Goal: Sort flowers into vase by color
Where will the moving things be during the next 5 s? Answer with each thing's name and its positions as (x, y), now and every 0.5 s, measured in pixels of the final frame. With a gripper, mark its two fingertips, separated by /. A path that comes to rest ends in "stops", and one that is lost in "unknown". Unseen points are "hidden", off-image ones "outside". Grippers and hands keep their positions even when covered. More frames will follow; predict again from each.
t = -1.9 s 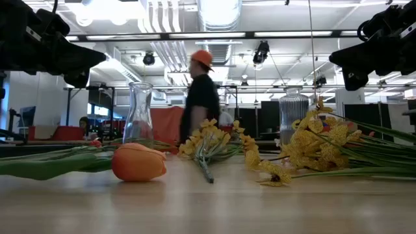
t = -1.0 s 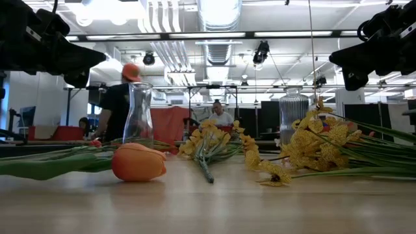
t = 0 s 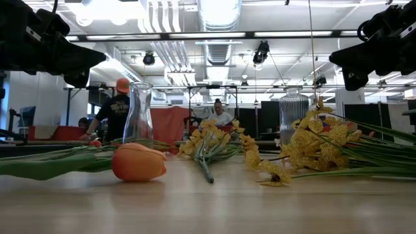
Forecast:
yellow flower bunch: (328, 148) (328, 148) (328, 148) (328, 148) (328, 148) (328, 148) (328, 148) (327, 147) (322, 118) (263, 0) (188, 0)
robot's left gripper: (105, 59)/(105, 59) (103, 18)/(103, 18) outside (119, 15)/(119, 15) (119, 28)/(119, 28) (106, 25)/(106, 21) (110, 23)/(106, 7) (107, 24)/(102, 8) (109, 20)/(103, 3) (95, 20)/(89, 4) (79, 30)/(72, 13)
robot's right gripper: (331, 64)/(330, 65) (331, 60)/(330, 62) (330, 54)/(329, 55) (335, 60)/(335, 63) outside outside outside outside (410, 127)/(410, 127) outside outside

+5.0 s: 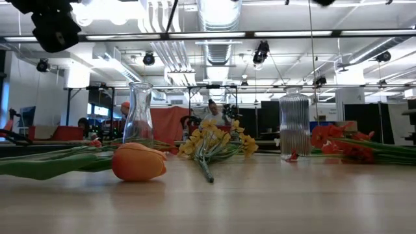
yellow flower bunch: (188, 0) (171, 0) (161, 3) (159, 26) (156, 49) (158, 52) (158, 53) (151, 55) (143, 56) (148, 55) (147, 54)
orange tulip: (81, 164) (81, 164) (81, 164) (81, 164) (81, 164) (81, 164) (81, 164) (81, 164) (81, 164) (81, 164) (74, 146)
robot's left gripper: (79, 30)/(72, 13) (44, 39)/(29, 19) (31, 55)/(9, 35) (44, 91)/(23, 74) (48, 139)/(6, 126) (48, 172)/(0, 175) (42, 142)/outside (39, 117)/outside (41, 108)/outside (37, 135)/outside outside
robot's right gripper: outside outside (158, 10)/(159, 11) (152, 20)/(159, 26) (160, 24)/(173, 38) (183, 5)/(194, 26) (199, 37)/(212, 50) (181, 47)/(196, 57) (164, 50)/(180, 54) (200, 39)/(212, 46) (216, 8)/(226, 23)

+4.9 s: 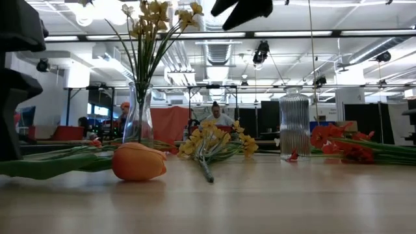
orange tulip: (82, 164) (44, 73) (41, 0) (160, 0) (204, 0) (244, 0) (284, 0) (304, 0) (310, 0) (302, 3) (301, 22)
robot's left gripper: (10, 183)/outside (19, 104)/(18, 104) outside outside outside outside outside outside outside outside outside
robot's right gripper: (213, 16)/(224, 29) outside/(252, 4) outside outside outside outside outside outside outside outside outside

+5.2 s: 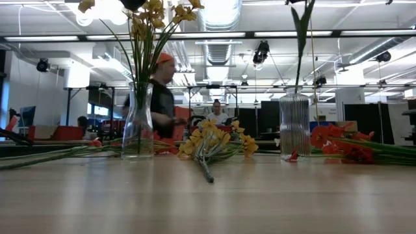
orange tulip: (302, 33) (301, 34) (298, 36) (294, 38) stops
red flower bunch: (361, 147) (361, 147) (361, 147) (361, 147) (361, 147) (360, 147) (360, 147) (365, 148) (375, 119) (372, 78) hidden
robot's right gripper: outside/(289, 2) outside outside (377, 9)/(384, 22) (413, 70)/outside outside outside outside outside outside outside

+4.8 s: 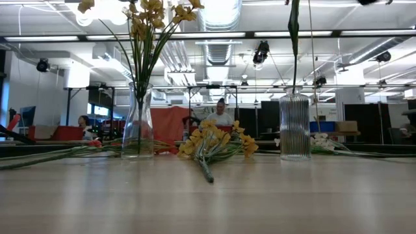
red flower bunch: hidden hidden (294, 0) hidden hidden hidden (294, 13) (294, 31) (298, 57) stops
robot's left gripper: outside outside outside outside outside outside outside outside outside outside (63, 57)/(63, 46)
robot's right gripper: outside outside outside outside outside (292, 5)/(292, 6) (287, 19)/(287, 20) (284, 21)/(287, 28) (285, 35)/(291, 49) (292, 52)/(297, 70) (319, 66)/(329, 82)

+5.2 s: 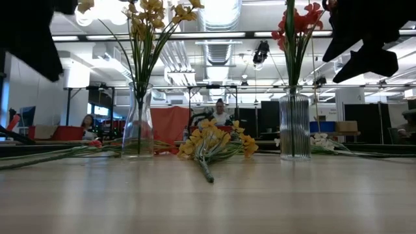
red flower sprig with long stem: (104, 150) (104, 150) (104, 150) (104, 150) (101, 137) (109, 40) hidden hidden hidden hidden hidden
robot's left gripper: (56, 81)/(59, 75) (67, 135)/(77, 135) (75, 152)/(86, 152) (81, 161)/(83, 161) (79, 140)/(79, 140) (93, 42)/(93, 42) outside outside outside outside outside
robot's right gripper: (324, 61)/(334, 79) (325, 67)/(335, 83) (324, 66)/(333, 83) (324, 66)/(333, 83) (324, 66)/(333, 83) (321, 64)/(330, 81) (340, 44)/(343, 67) outside outside outside outside

